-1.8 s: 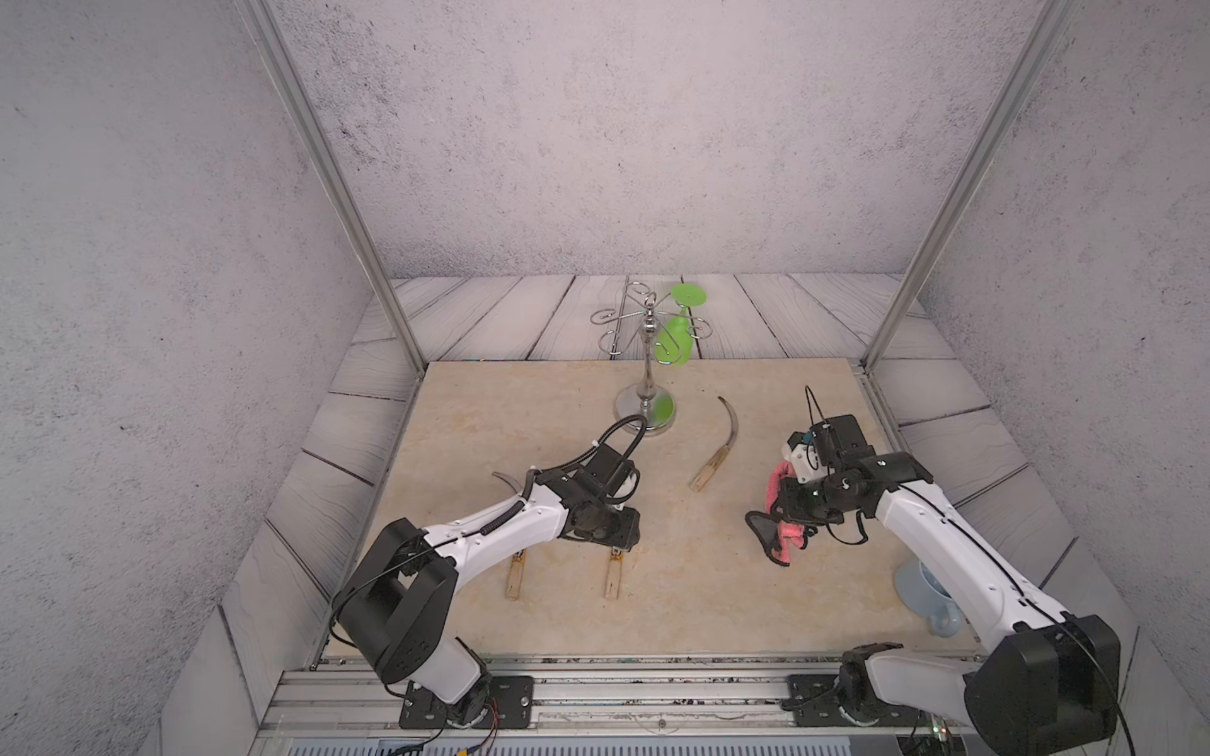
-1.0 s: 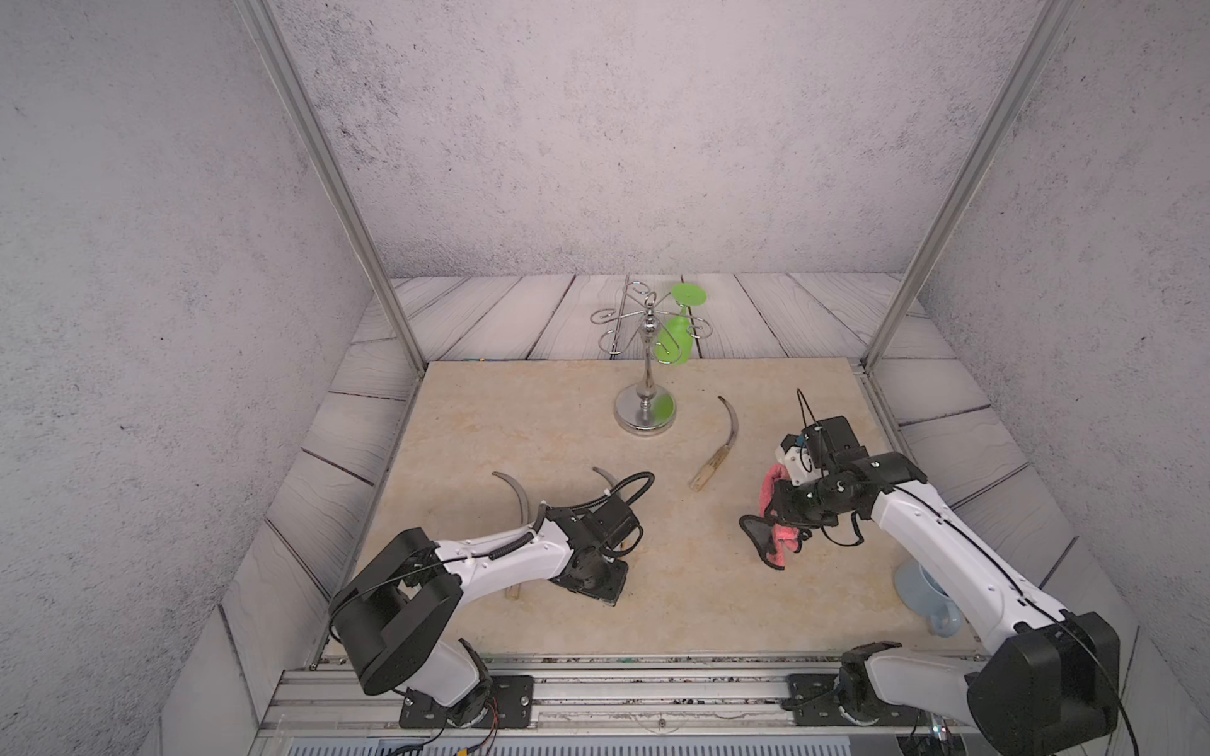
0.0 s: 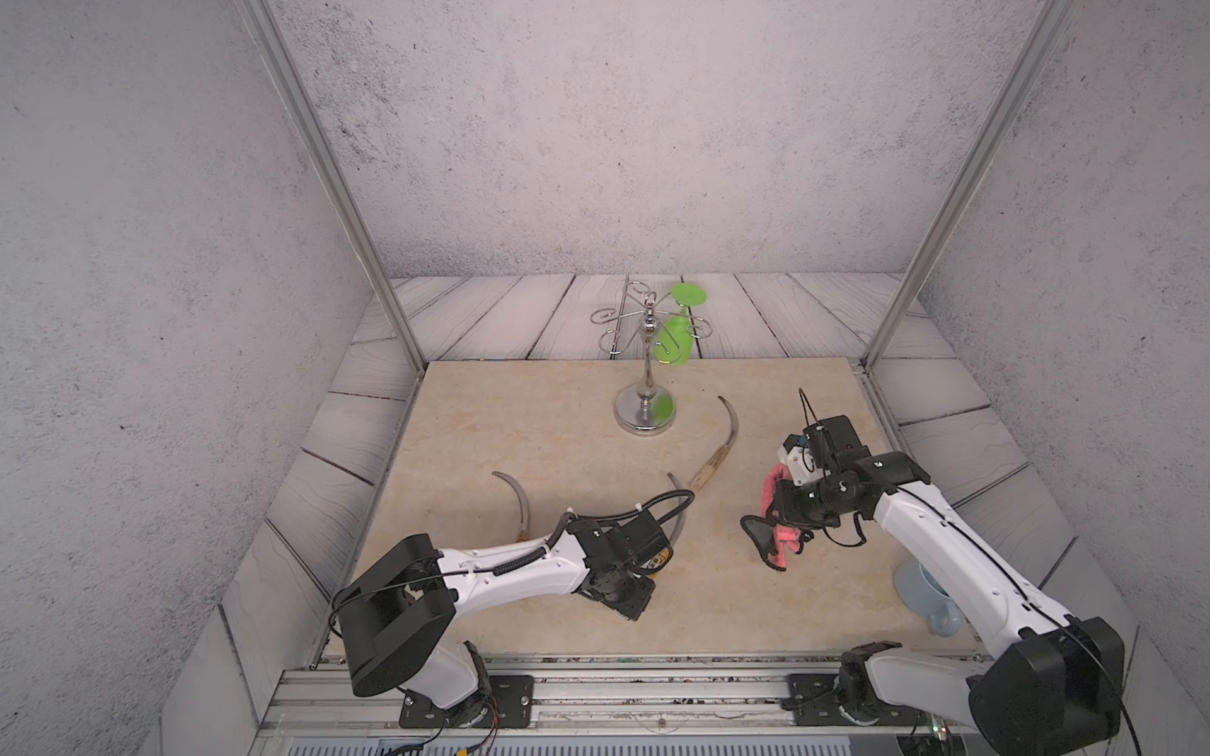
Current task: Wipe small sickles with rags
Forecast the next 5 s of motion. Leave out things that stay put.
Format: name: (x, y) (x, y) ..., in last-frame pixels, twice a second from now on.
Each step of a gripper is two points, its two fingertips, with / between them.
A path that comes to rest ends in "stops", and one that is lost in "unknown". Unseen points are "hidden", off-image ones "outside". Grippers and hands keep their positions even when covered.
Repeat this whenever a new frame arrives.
pink and black rag: (775, 524) (779, 533) (769, 538) (759, 544) (747, 547) (729, 541) (711, 534) (701, 539) (711, 525) (706, 538) (708, 544)
sickle with yellow-labelled wooden handle: (662, 542) (713, 548) (715, 545) (718, 543) (719, 540) (713, 539) (706, 537) stops
robot's left gripper: (627, 600)/(638, 607) (671, 592)/(680, 601) (684, 582)/(693, 590) (686, 576)/(697, 585) (682, 576)/(695, 587) (682, 579)/(691, 586) (680, 575)/(689, 581) stops
robot's right gripper: (767, 515)/(777, 516) (773, 523)/(782, 525) (763, 538)/(772, 540) (747, 539)/(756, 541) (740, 541)/(749, 543) (724, 536)/(733, 538) (702, 536)/(708, 537) (689, 541)/(695, 542) (705, 527)/(711, 528) (708, 528)/(714, 529) (697, 545)/(703, 546)

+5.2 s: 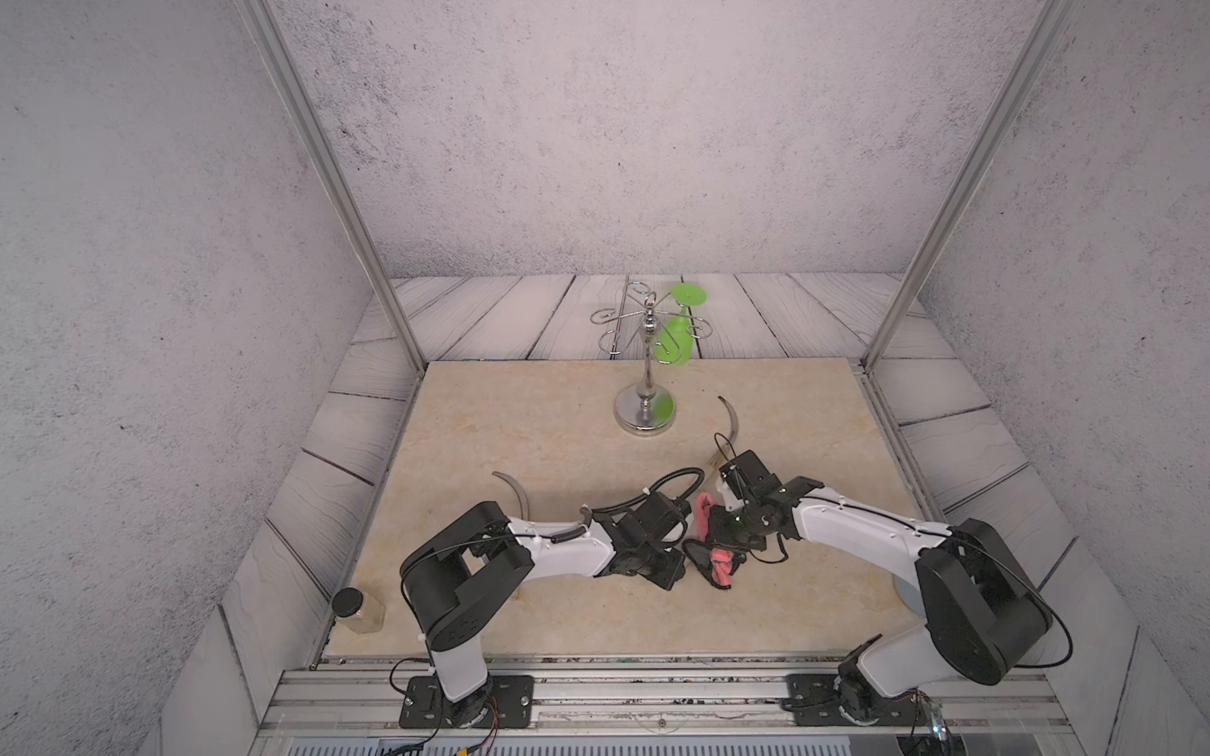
pink and black rag: (711, 544) (732, 537) (712, 535) (697, 550) (722, 538) (750, 517) (758, 496) (744, 478) (730, 477) (725, 493) (720, 513)
robot's left gripper: (672, 567)/(682, 573) (669, 562)/(678, 567) (669, 563)/(679, 568) (665, 562)/(675, 567) (663, 570)/(672, 576) (649, 597)/(658, 605) (657, 586)/(671, 598) (673, 580)/(682, 587) stops
robot's right gripper: (710, 540)/(716, 541) (728, 531)/(735, 532) (715, 526)/(722, 526) (685, 551)/(691, 551) (703, 542)/(710, 542) (756, 509)/(763, 510) (753, 490)/(760, 490) (740, 467)/(747, 467) (725, 473)/(731, 474) (724, 491)/(730, 493) (721, 513)/(727, 514)

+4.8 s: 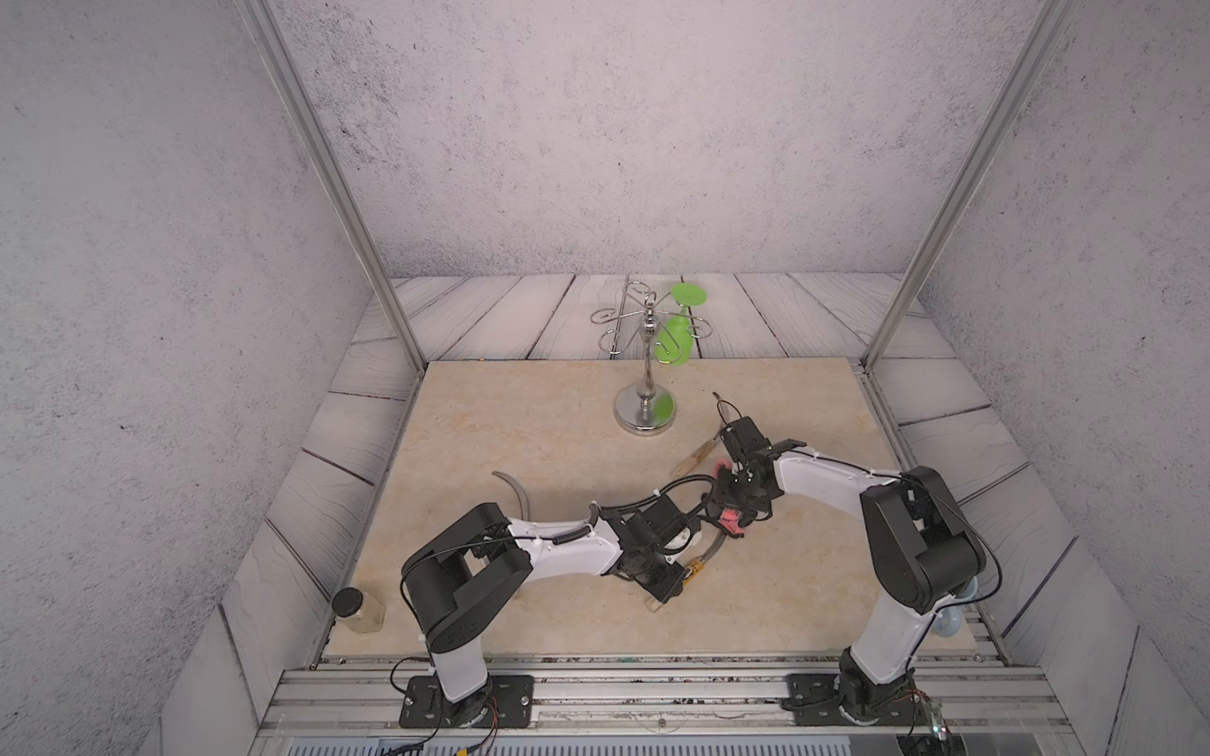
pink and black rag: (724, 507) (711, 527) (724, 516) (739, 482) (729, 492) (721, 525) (725, 553) (757, 540) (773, 536) (772, 508) (758, 462)
sickle with yellow-labelled wooden handle: (701, 558) (700, 559) (703, 562) (700, 556) (700, 556) (698, 557) (695, 553) (694, 541) (692, 543) (686, 510) (686, 472)
robot's left gripper: (670, 584)/(679, 591) (669, 586)/(677, 593) (674, 589)/(682, 596) (672, 582)/(681, 588) (672, 581)/(681, 588) (671, 582)/(679, 589) (671, 579)/(680, 586) (670, 564)/(684, 574) (685, 555)/(690, 558) (681, 522)/(690, 527) (678, 490)/(684, 491)
robot's right gripper: (723, 508)/(729, 510) (707, 531)/(712, 533) (723, 538)/(729, 541) (736, 474)/(742, 476) (725, 491)/(730, 492) (721, 523)/(728, 524) (714, 565)/(720, 566) (758, 532)/(765, 534) (771, 533)/(777, 535) (775, 506)/(781, 508) (746, 453)/(750, 455)

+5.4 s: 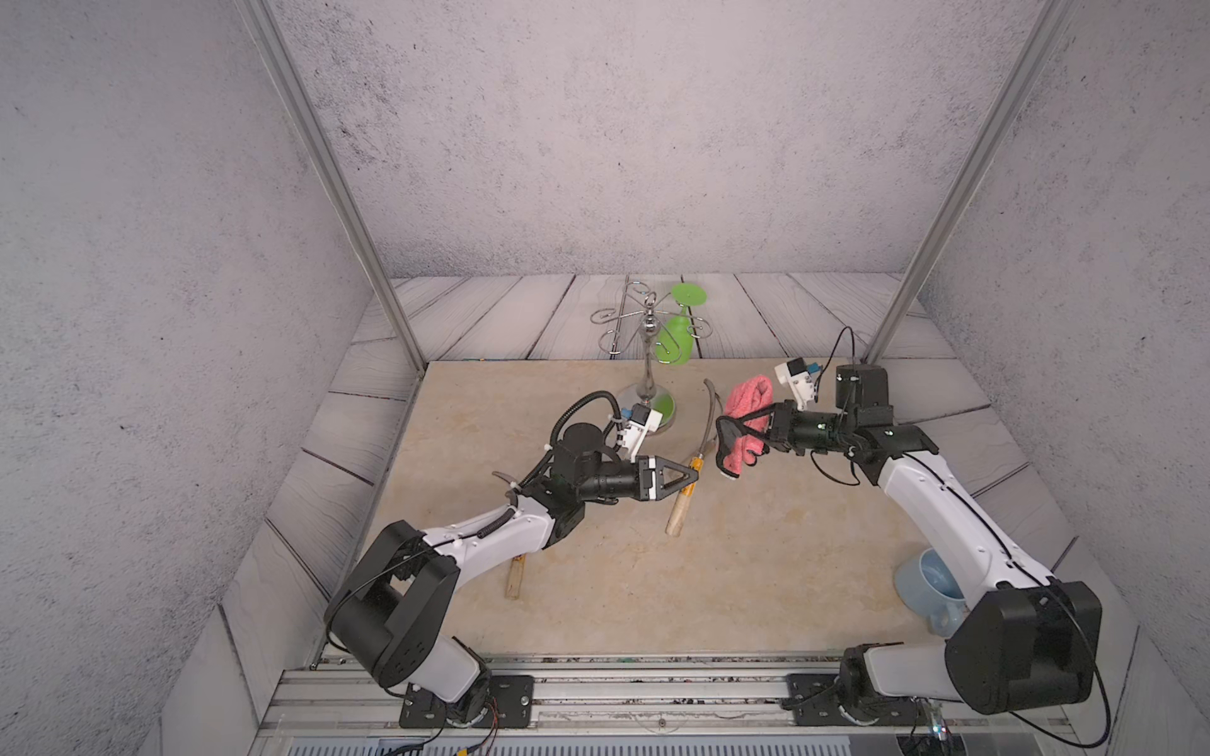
pink and black rag: (743, 425) (720, 423) (706, 439) (693, 491) (725, 488) (705, 419) (689, 425) (683, 437) (677, 484) (693, 533) (700, 535)
sickle with yellow-labelled wooden handle: (696, 463) (697, 447) (689, 433) (683, 418) (681, 421) (673, 445) (672, 455) (669, 454) (650, 413) (630, 397) (622, 423)
robot's left gripper: (693, 474)/(697, 474) (699, 449)/(701, 448) (692, 443)/(693, 442) (683, 427)/(684, 425) (681, 433)/(681, 432) (675, 456)/(676, 456) (678, 460)/(679, 459) (676, 462)/(678, 462) (651, 425)/(654, 424) (631, 406)/(633, 406) (623, 439)/(625, 440)
robot's right gripper: (735, 423)/(738, 425) (706, 424)/(709, 426) (695, 424)/(698, 425) (678, 496)/(681, 497) (726, 482)/(730, 483) (688, 421)/(692, 422) (670, 435)/(674, 434) (670, 442)/(675, 441) (661, 496)/(664, 494) (688, 532)/(693, 531) (686, 534)/(691, 534)

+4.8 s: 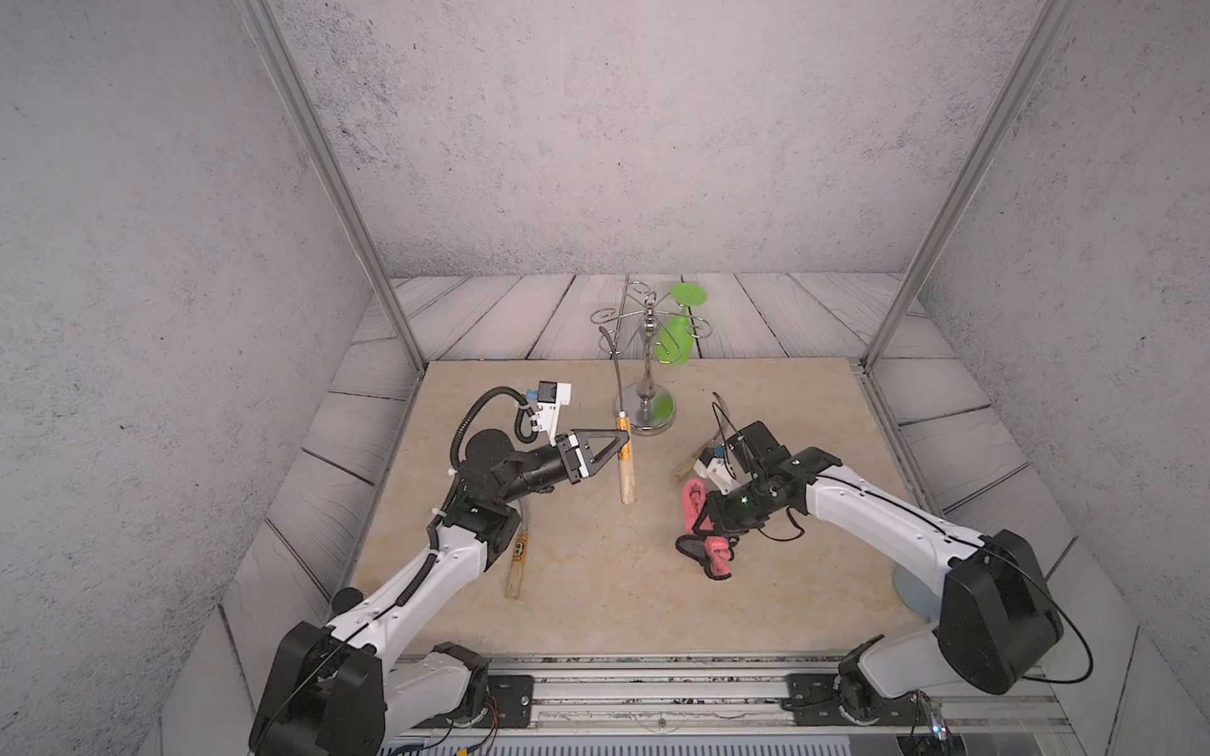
pink and black rag: (705, 531) (690, 544) (692, 542) (677, 544) stops
sickle with yellow-labelled wooden handle: (622, 420) (622, 429) (622, 435) (621, 450) (628, 474) (633, 475) (636, 474) (638, 473) (632, 466) (624, 459) (601, 453)
robot's left gripper: (623, 433)/(626, 433) (623, 444)/(625, 445) (623, 448)/(625, 448) (623, 460)/(626, 460) (629, 486)/(632, 486) (637, 492)/(639, 492) (641, 489)/(643, 490) (638, 494)/(645, 497) (645, 492)/(655, 495) (647, 491)/(653, 492) (607, 471)/(613, 470)
robot's right gripper: (695, 531)/(700, 530) (679, 542)/(690, 543) (675, 538)/(698, 539) (687, 506)/(713, 504) (674, 475)/(694, 476) (636, 467)/(652, 465) (630, 473)/(634, 473) (632, 462)/(638, 463) (627, 447)/(633, 450) (626, 452)/(638, 457) (667, 487)/(695, 490)

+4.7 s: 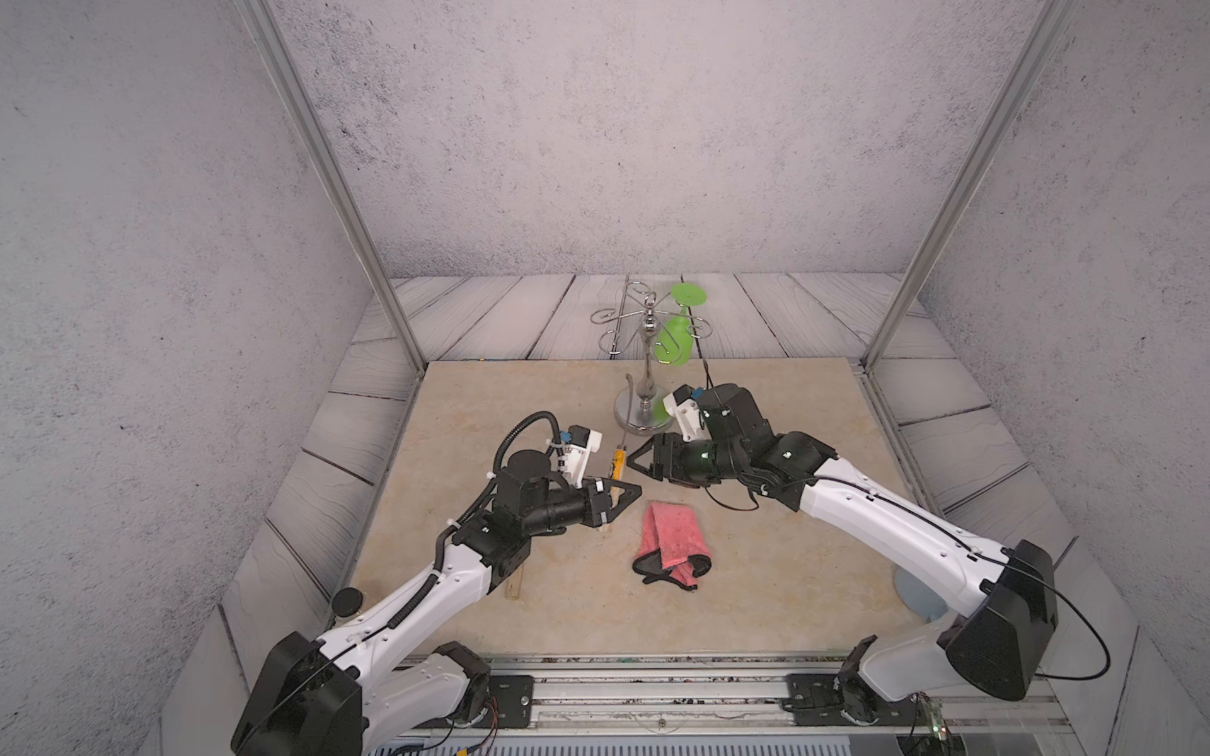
pink and black rag: (671, 544) (671, 544) (671, 544) (673, 552) (673, 556) (692, 526) (709, 474) (703, 433) (702, 418) (697, 423) (701, 449)
sickle with yellow-labelled wooden handle: (620, 455) (589, 451) (558, 446) (556, 450) (556, 450) (585, 460) (625, 475) (652, 482) (665, 481) (678, 468) (689, 460)
robot's left gripper: (633, 488)/(640, 489) (596, 472)/(602, 471) (580, 475)/(585, 474) (578, 480)/(584, 479) (580, 481)/(584, 479) (592, 483)/(596, 482) (640, 518)/(643, 520) (664, 530)/(668, 533) (675, 529)/(678, 533) (693, 508)/(697, 512) (706, 507)/(709, 511)
robot's right gripper: (630, 459)/(652, 465) (674, 503)/(708, 505) (646, 526)/(682, 523) (642, 540)/(678, 536) (665, 539)/(671, 538) (685, 525)/(690, 525) (710, 461)/(712, 461) (709, 411)/(710, 412) (705, 400)/(706, 401) (691, 413)/(692, 414) (692, 448)/(693, 447)

